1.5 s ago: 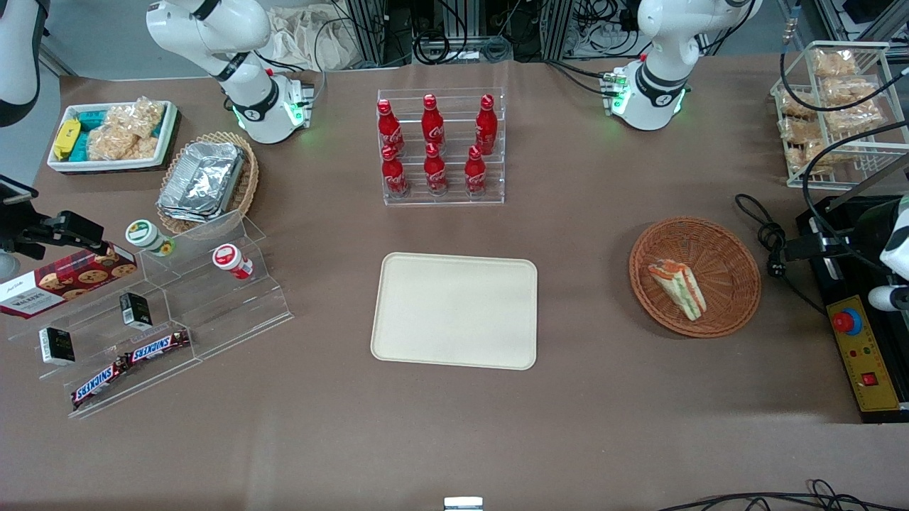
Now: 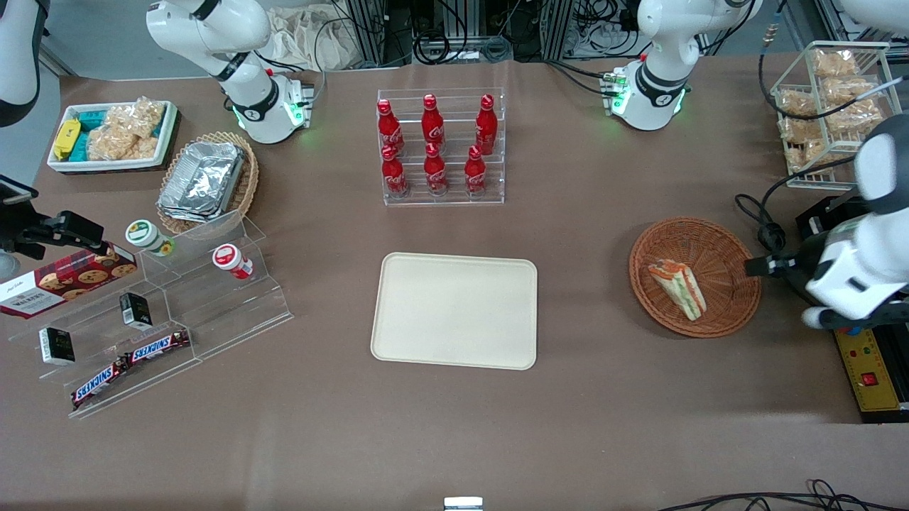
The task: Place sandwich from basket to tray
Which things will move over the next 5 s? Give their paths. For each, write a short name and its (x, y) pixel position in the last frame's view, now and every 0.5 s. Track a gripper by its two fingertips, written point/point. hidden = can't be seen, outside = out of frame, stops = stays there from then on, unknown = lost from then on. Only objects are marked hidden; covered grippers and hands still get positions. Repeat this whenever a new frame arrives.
wrapped triangular sandwich: (679, 288) (679, 288) (679, 288) (679, 288) (680, 286) (702, 276) (696, 275) (614, 278) hidden hidden hidden
gripper: (750, 273)/(802, 268) (701, 279)/(744, 270) (673, 291)/(709, 275) (665, 294)/(696, 277) (673, 291)/(688, 283) (698, 276)/(709, 270) (702, 273)/(712, 271) (608, 268)/(618, 268) (542, 286)/(550, 287) (514, 301)/(522, 301) (508, 302)/(520, 303)

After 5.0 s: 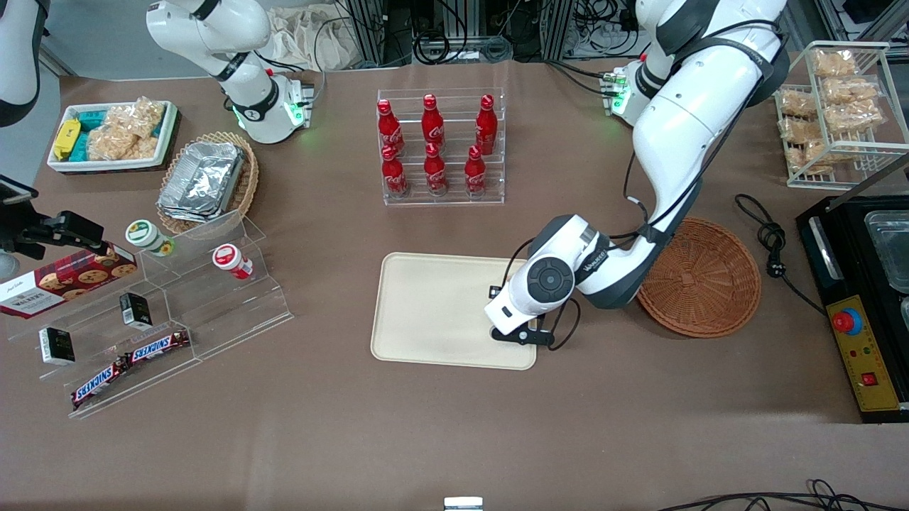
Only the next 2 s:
gripper: (508, 302)/(520, 303) (507, 300)/(545, 302) (595, 291)/(644, 290) (673, 284)/(728, 277) (752, 272)/(811, 270)

